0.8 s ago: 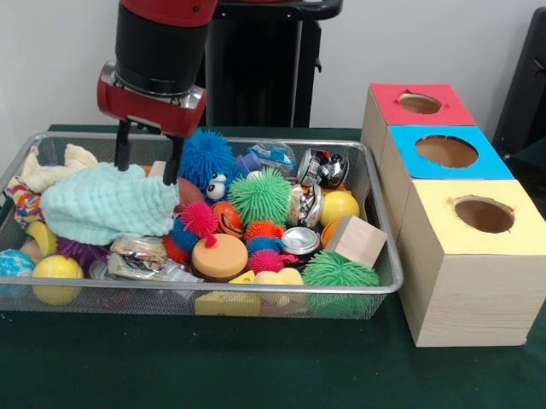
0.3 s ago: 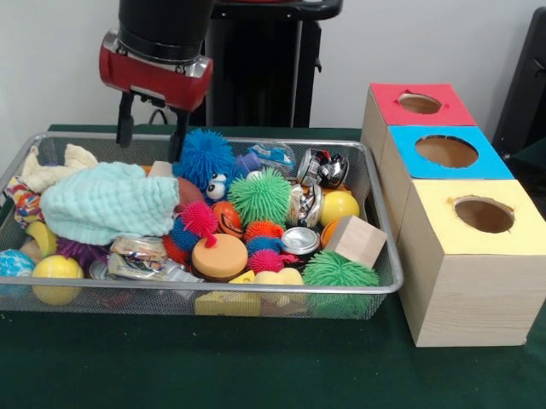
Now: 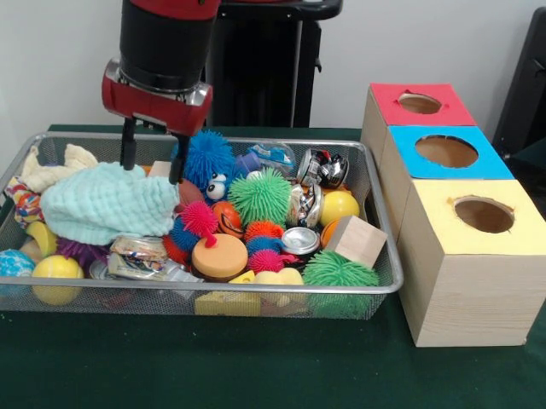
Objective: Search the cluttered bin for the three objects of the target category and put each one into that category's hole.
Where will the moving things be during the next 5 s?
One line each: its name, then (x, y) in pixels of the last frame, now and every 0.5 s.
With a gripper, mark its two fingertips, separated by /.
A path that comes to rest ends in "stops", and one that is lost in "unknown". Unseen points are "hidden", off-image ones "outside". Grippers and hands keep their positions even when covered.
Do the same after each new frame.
gripper: (164, 181)/(128, 172) (174, 199)/(141, 191) (170, 209)/(137, 201) (151, 211)/(151, 210) (150, 212)/(150, 212) (158, 220)/(158, 220) (174, 185)/(174, 185) (147, 189)/(147, 189) (149, 202)/(128, 196) (159, 185)/(127, 175) (133, 168)/(110, 160)

